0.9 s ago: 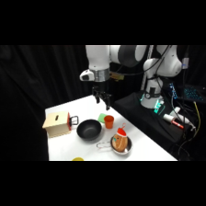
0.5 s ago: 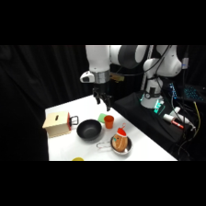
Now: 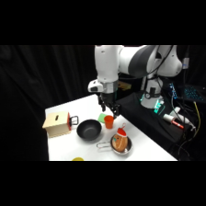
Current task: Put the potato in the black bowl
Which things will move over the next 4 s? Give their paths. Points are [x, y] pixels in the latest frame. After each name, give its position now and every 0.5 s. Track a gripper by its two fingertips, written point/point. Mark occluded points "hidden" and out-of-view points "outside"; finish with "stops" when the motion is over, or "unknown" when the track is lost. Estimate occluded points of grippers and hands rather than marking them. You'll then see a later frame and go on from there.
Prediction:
brown potato plush with red hat: [120, 141] [120, 141] [119, 141] [119, 142] [110, 133] [100, 125] [88, 116] [84, 118] [84, 123]
black robot gripper: [104, 111]/[114, 119] [114, 125]/[127, 132] [115, 133]/[127, 140] [116, 140]/[126, 148] [108, 132]/[115, 138] [99, 123]/[105, 127] [89, 115]/[93, 118] [85, 117]/[89, 120] [85, 121]/[89, 125]

